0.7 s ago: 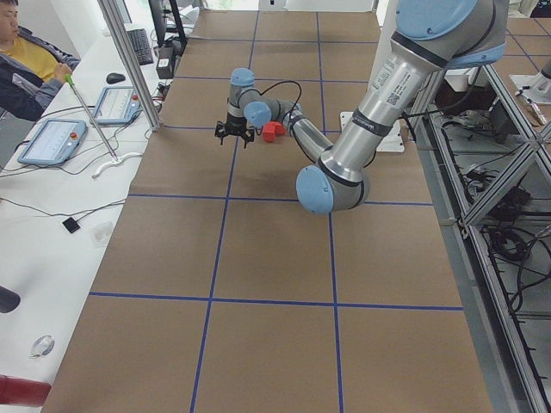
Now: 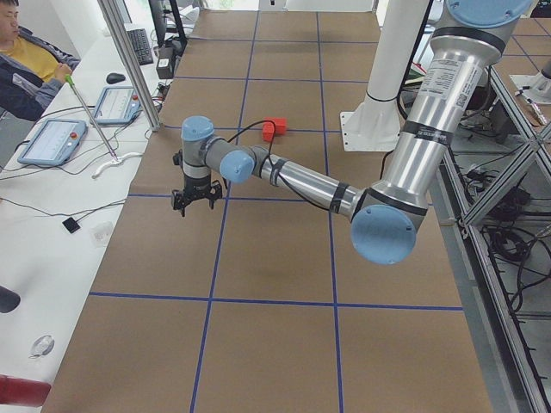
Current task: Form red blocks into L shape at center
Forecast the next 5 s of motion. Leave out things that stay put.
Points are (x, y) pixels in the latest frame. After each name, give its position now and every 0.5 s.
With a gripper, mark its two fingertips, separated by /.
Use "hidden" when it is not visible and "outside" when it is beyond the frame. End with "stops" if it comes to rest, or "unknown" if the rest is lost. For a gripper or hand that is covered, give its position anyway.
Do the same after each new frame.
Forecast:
robot's left gripper: (183, 237)/(209, 227) (198, 323)/(218, 296) (215, 321)/(226, 289) (220, 304)/(228, 273) (218, 304)/(227, 274) (217, 309)/(228, 278) stops

